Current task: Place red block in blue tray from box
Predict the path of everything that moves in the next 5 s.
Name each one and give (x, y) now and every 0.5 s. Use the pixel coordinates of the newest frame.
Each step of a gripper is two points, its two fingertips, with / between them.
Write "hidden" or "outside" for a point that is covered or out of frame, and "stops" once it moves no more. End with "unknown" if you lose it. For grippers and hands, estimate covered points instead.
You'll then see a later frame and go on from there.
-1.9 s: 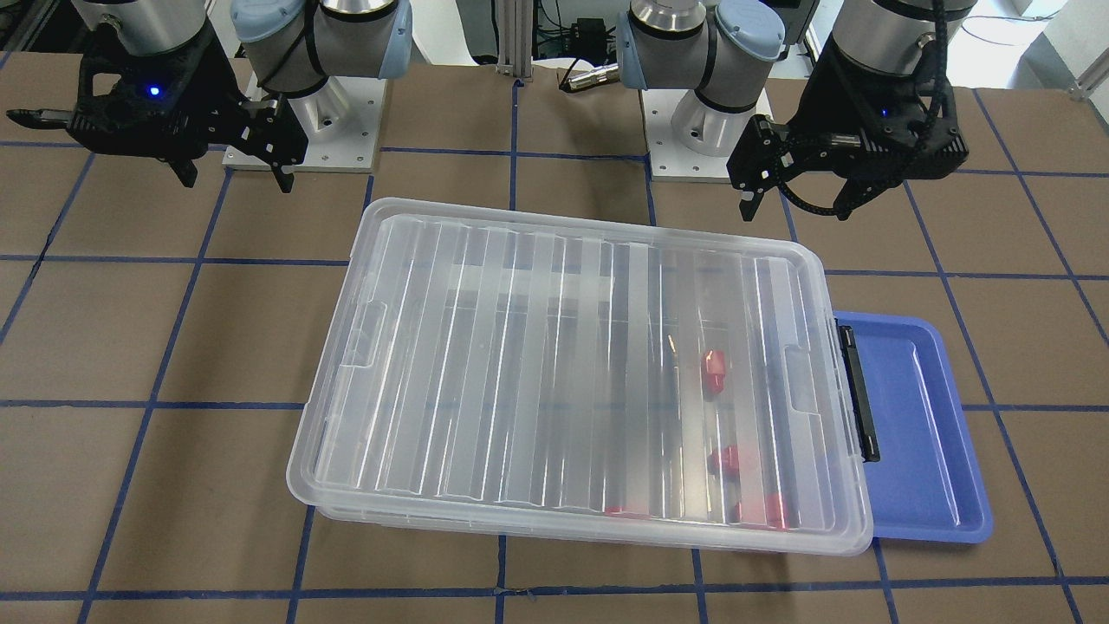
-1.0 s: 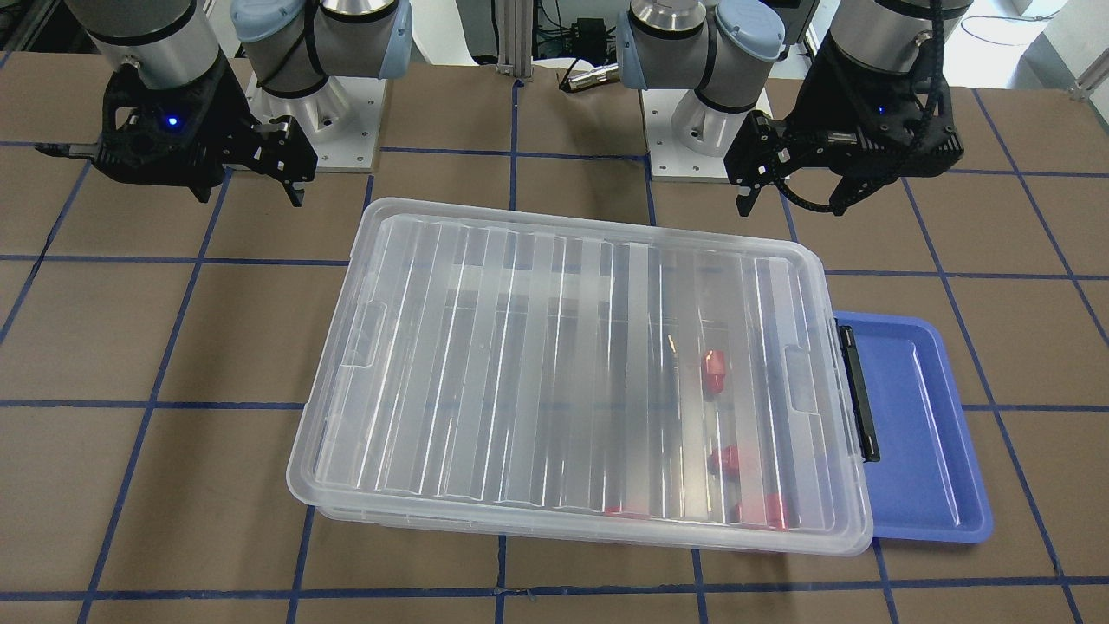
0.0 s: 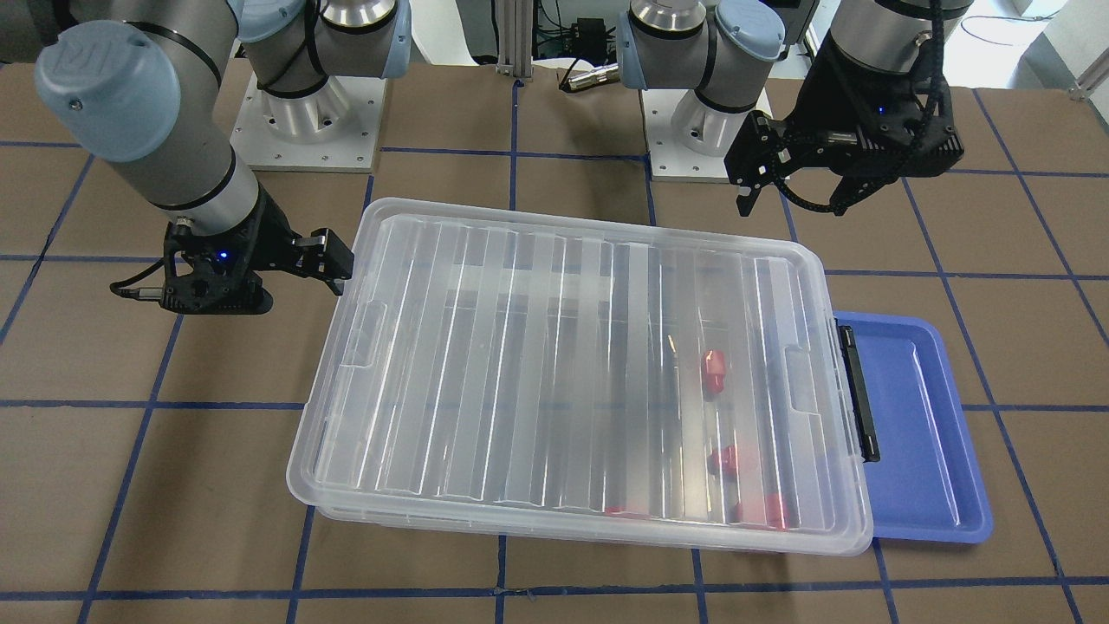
clear plastic box lid: (584, 366) (584, 366) (584, 366) (578, 365) (571, 364) (545, 363) (517, 363) (490, 361) (464, 360) (441, 359) (425, 359)
robot's right gripper: (337, 289)/(262, 289) (347, 310)/(275, 311) (350, 317)/(279, 319) (345, 320)/(272, 324) (339, 319)/(266, 328) (312, 325)/(238, 334) (288, 329)/(212, 339) (252, 329)/(175, 341) (230, 330)/(152, 344) (206, 328)/(127, 344) (192, 327)/(112, 344)

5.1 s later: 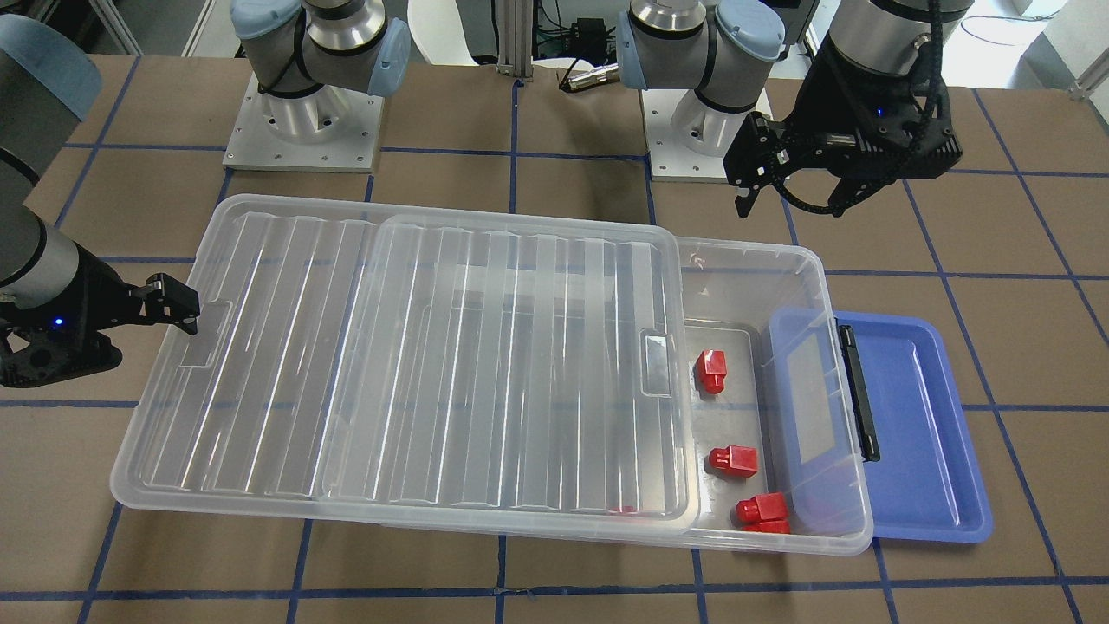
clear plastic box lid: (423, 359) (411, 358) (399, 357) stops
robot's left gripper: (828, 212)/(743, 212) (828, 212)/(743, 212) (828, 212)/(743, 212) (825, 218)/(741, 217) (821, 232)/(739, 231) (804, 296)/(730, 292) (773, 334)/(707, 332) (760, 345)/(695, 342) (738, 351)/(678, 347) (732, 354)/(674, 351) (732, 362)/(675, 359)
robot's right gripper: (190, 327)/(110, 345) (178, 327)/(96, 345) (166, 326)/(85, 343) (160, 323)/(79, 339) (153, 297)/(67, 311) (130, 238)/(36, 241) (122, 211)/(22, 211) (137, 204)/(38, 205) (141, 206)/(43, 207) stops

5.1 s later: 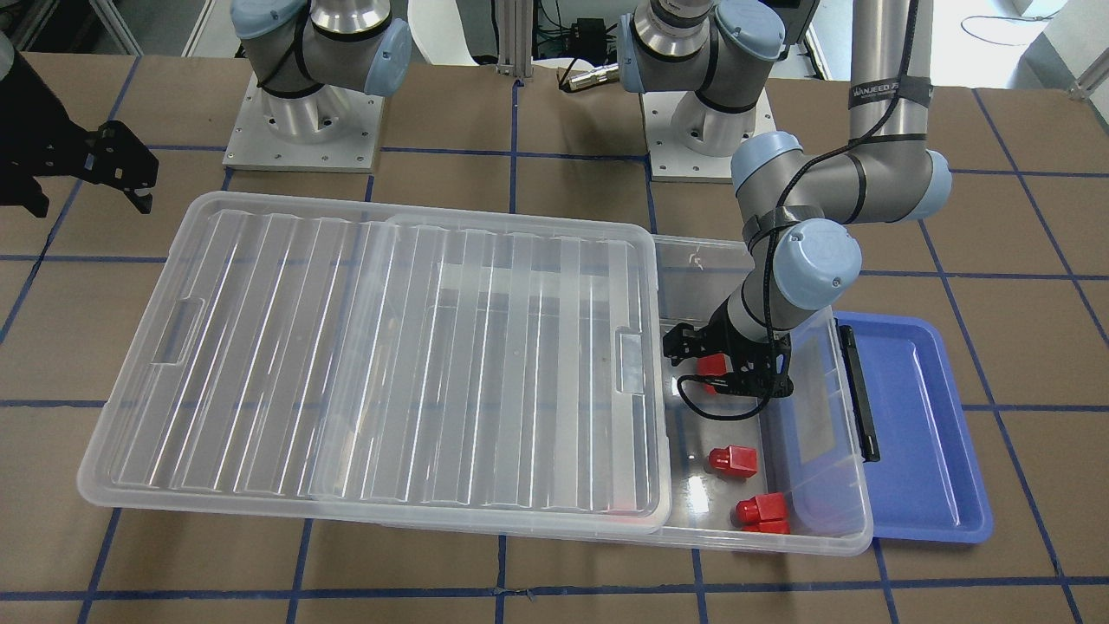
red block: (712, 371) (712, 371) (716, 370) (768, 360) (820, 349) (868, 366) (914, 401) (919, 414) (905, 416) (894, 418) (894, 418)
robot's left gripper: (732, 363)/(675, 360) (731, 364)/(677, 362) (718, 365)/(694, 365) (736, 367)/(712, 367) (796, 335)/(769, 336) (902, 346)/(875, 343) (940, 394)/(916, 389) (914, 412)/(892, 409) (925, 413)/(890, 409) (970, 362)/(903, 356) (891, 271)/(807, 267)
robot's right gripper: (144, 207)/(48, 209) (145, 207)/(49, 208) (151, 207)/(57, 209) (152, 207)/(58, 209) (153, 205)/(58, 208) (153, 206)/(59, 208) (153, 206)/(59, 208) (149, 210)/(54, 213) (147, 239)/(55, 243) (116, 265)/(26, 270) (93, 293)/(7, 298)

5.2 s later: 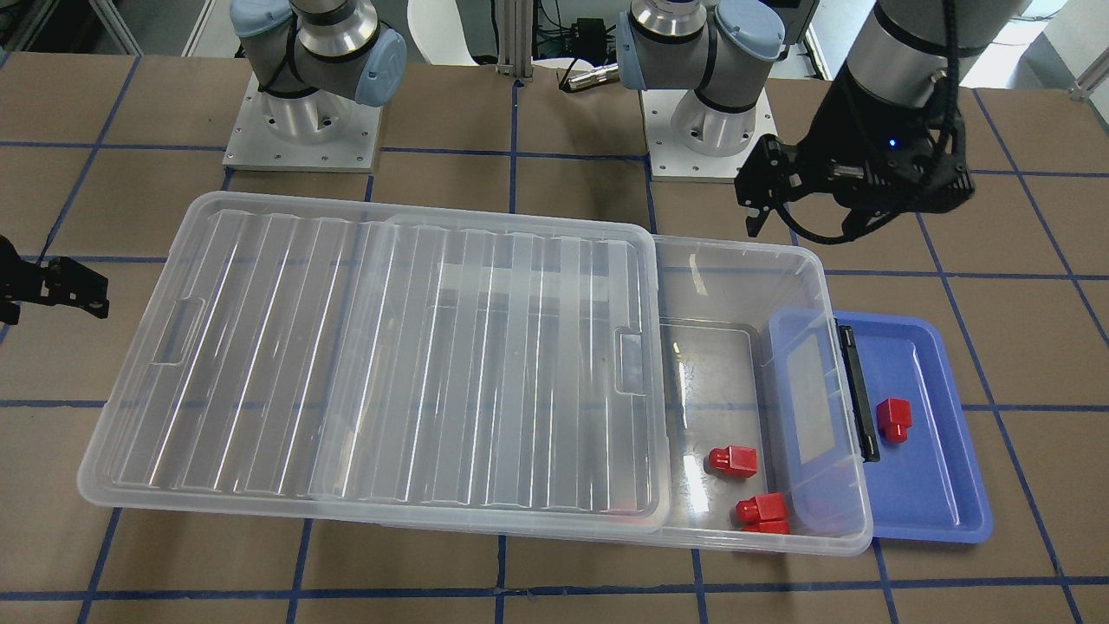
clear plastic box lid: (395, 357) (399, 357) (408, 358) (438, 360) (487, 362) (537, 364) (555, 364) (564, 364) stops
robot's left gripper: (843, 238)/(756, 233) (807, 226)/(724, 221) (814, 233)/(730, 228) (823, 237)/(737, 234) stops
robot's right gripper: (100, 307)/(17, 312) (122, 316)/(42, 321) (144, 321)/(66, 326) (188, 328)/(111, 330) (239, 330)/(162, 331) (286, 329)/(209, 327) (308, 326)/(233, 324) (306, 327)/(228, 325) (277, 270)/(187, 266) (272, 209)/(180, 203) (273, 206)/(181, 201)

